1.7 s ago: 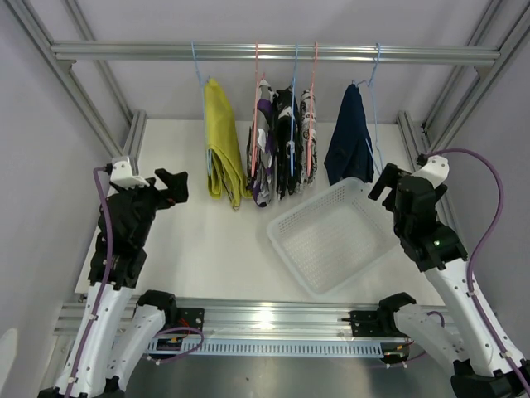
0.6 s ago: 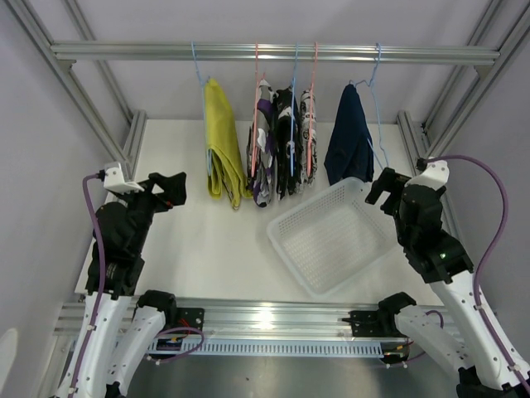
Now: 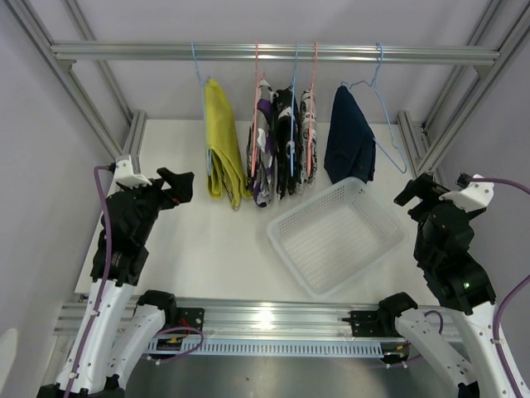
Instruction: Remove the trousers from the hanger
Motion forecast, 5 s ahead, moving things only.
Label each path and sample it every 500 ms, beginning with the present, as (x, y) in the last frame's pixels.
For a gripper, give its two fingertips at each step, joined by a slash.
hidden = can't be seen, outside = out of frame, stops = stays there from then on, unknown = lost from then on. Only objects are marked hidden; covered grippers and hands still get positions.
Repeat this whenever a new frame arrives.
yellow trousers: (224, 148) (224, 148) (224, 148) (224, 148) (224, 148) (224, 148) (224, 148) (227, 143) (217, 139) (198, 146) (186, 174)
light blue wire hanger: (205, 112) (205, 112) (205, 112) (205, 112) (205, 112) (205, 112) (207, 112) (211, 106) (201, 104) (177, 120) (162, 157)
robot's left gripper: (164, 179)/(191, 173) (161, 176)/(187, 172) (160, 178)/(186, 171) (169, 150)/(195, 143) (195, 118)/(218, 111) (222, 119)/(233, 114) (230, 125)/(231, 124) (232, 123)/(232, 123) (224, 119)/(224, 119) (204, 135)/(204, 135) (184, 173)/(184, 173)
robot's right gripper: (412, 180)/(445, 198) (411, 188)/(444, 205) (405, 187)/(438, 202) (392, 188)/(425, 200) (389, 189)/(422, 200) (389, 189)/(421, 199) (388, 189)/(420, 199) (387, 189)/(419, 199) (387, 189)/(419, 199) (385, 189)/(417, 199) (376, 189)/(408, 197)

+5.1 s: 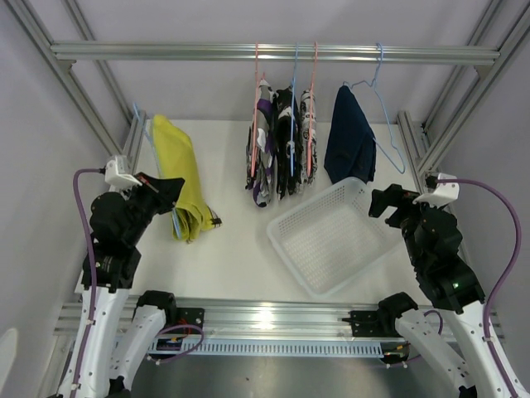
robot's left gripper: (182, 179)/(182, 179) (180, 186)/(180, 186) (181, 182)/(181, 182) (171, 168)/(171, 168) (159, 178)/(159, 178) (162, 180)/(162, 180) (164, 180)/(164, 180) stops
robot's right gripper: (374, 190)/(406, 197) (349, 188)/(380, 186) (303, 182)/(330, 166) (232, 229)/(257, 203) (205, 244)/(227, 218) (197, 225)/(218, 203) (188, 228)/(206, 207) (186, 214)/(207, 194) (184, 210)/(205, 191) (181, 206)/(205, 188) (178, 202)/(204, 186)

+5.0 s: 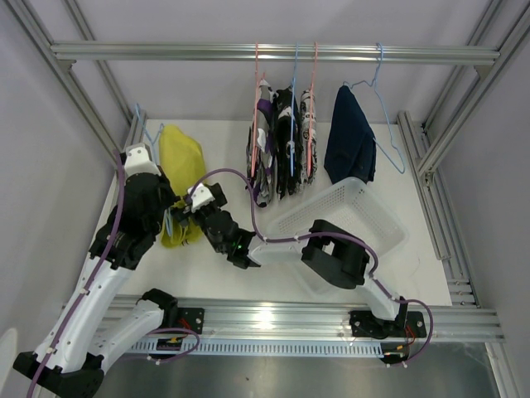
yellow trousers: (181, 186) (185, 186) (186, 186) (185, 183) (186, 180) (193, 189) (195, 191) (202, 191) (208, 188) (245, 199) (288, 211)
light blue wire hanger: (159, 166) (162, 166) (164, 166) (161, 163) (161, 154) (165, 163) (166, 163) (170, 161) (171, 161) stops
robot's left gripper: (167, 180)/(167, 180) (169, 180)/(169, 180) (169, 180)/(169, 180) (167, 175)/(167, 175) (166, 167)/(166, 167) (171, 176)/(171, 176) (172, 176)/(172, 176) (172, 175)/(172, 175) (175, 175)/(175, 175) stops
robot's right gripper: (178, 201)/(204, 185) (182, 194)/(199, 184) (185, 191)/(189, 188) (184, 189)/(188, 186) (188, 186)/(191, 183) (190, 176)/(194, 174) (189, 170)/(193, 168) (193, 151)/(197, 149) (192, 153)/(195, 150) (225, 129)/(230, 126) (302, 151)/(307, 149)

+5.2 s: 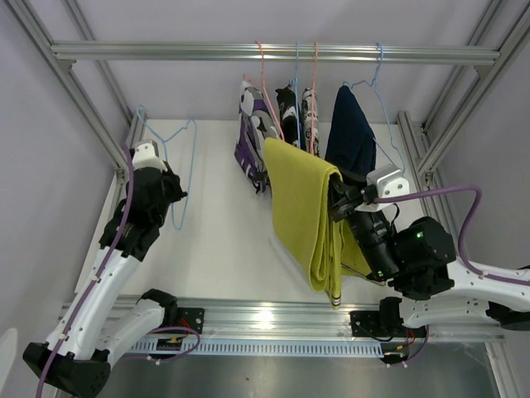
yellow trousers: (313, 217) (310, 234) (316, 231) (322, 229) (328, 227) (331, 227) (333, 228) (336, 231) (337, 233) stops
robot's right gripper: (324, 163)/(328, 161) (311, 181)/(315, 179) (337, 179)/(340, 179) (369, 190)/(378, 193) (377, 195)/(398, 207) (374, 187)/(377, 189) (346, 210)/(346, 210) (346, 242)/(346, 242) (345, 234)/(345, 234) (347, 210)/(347, 210) (344, 213)/(344, 213)

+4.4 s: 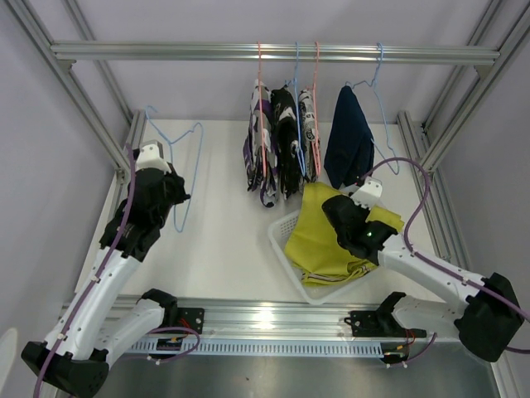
robot's right gripper: (346, 210)/(346, 210) (344, 213)/(344, 213) (352, 205)/(352, 205) (362, 216)/(362, 216) (369, 228)/(369, 228) (358, 212)/(358, 212) (344, 240)/(344, 240) (353, 266)/(353, 266) (344, 234)/(344, 234) (333, 223)/(333, 223) (322, 219)/(322, 219)

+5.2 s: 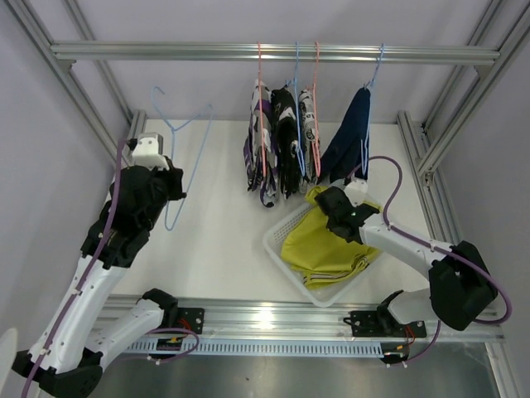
yellow trousers: (330, 240) (327, 239) (324, 238) (320, 237) (308, 231) (296, 223) (291, 220) (285, 218) (283, 217) (282, 219) (283, 222)
light blue wire hanger: (182, 153) (180, 152) (178, 151) (176, 145) (176, 136) (174, 117) (180, 94) (177, 88) (176, 101) stops
white plastic basket: (330, 243) (328, 242) (326, 241) (322, 241) (308, 234) (296, 224) (291, 222) (284, 219) (283, 219) (281, 220) (283, 224)
robot's left gripper: (182, 171)/(182, 171) (177, 172)/(177, 172) (174, 168)/(174, 168) (175, 164)/(175, 164) (179, 154)/(179, 154) (173, 136)/(173, 136) (182, 110)/(182, 110) (176, 111)/(176, 111) (179, 122)/(179, 122) (168, 128)/(182, 127) (157, 139)/(186, 135)
robot's right gripper: (340, 223)/(340, 223) (345, 238)/(345, 238) (337, 242)/(337, 242) (326, 238)/(326, 238) (312, 237)/(312, 237) (297, 225)/(297, 225) (293, 224)/(293, 224) (286, 221)/(286, 221) stops

